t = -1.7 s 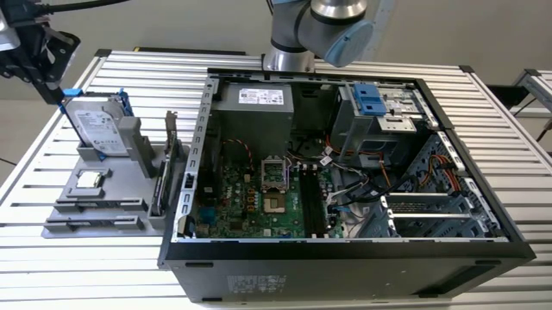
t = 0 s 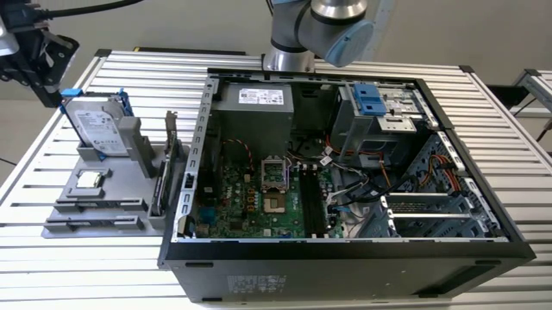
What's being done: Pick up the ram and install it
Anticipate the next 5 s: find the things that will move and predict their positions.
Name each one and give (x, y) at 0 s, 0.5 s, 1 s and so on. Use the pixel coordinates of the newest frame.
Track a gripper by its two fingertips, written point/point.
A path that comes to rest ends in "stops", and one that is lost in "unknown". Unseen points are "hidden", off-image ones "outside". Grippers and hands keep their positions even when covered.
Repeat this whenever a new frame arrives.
gripper: (55, 102)/(55, 102) (55, 103)/(55, 103) (54, 104)/(54, 104) (54, 105)/(54, 105) (53, 106)/(53, 106) (52, 106)/(52, 106) (52, 108)/(52, 108) stops

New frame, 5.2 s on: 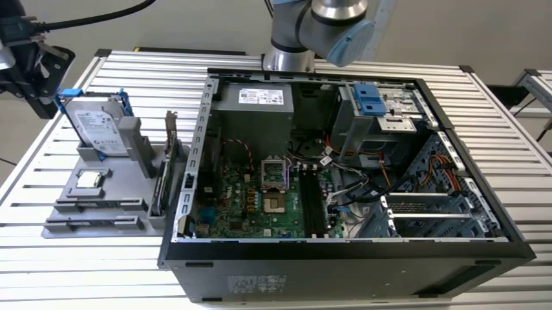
gripper: (51, 113)/(51, 113) (49, 116)/(49, 116) (47, 119)/(47, 119) (45, 123)/(45, 123) (44, 125)/(44, 125) (43, 127)/(43, 127) (43, 128)/(43, 128) (43, 129)/(43, 129) (42, 131)/(42, 131) (41, 134)/(41, 134) (41, 137)/(41, 137)

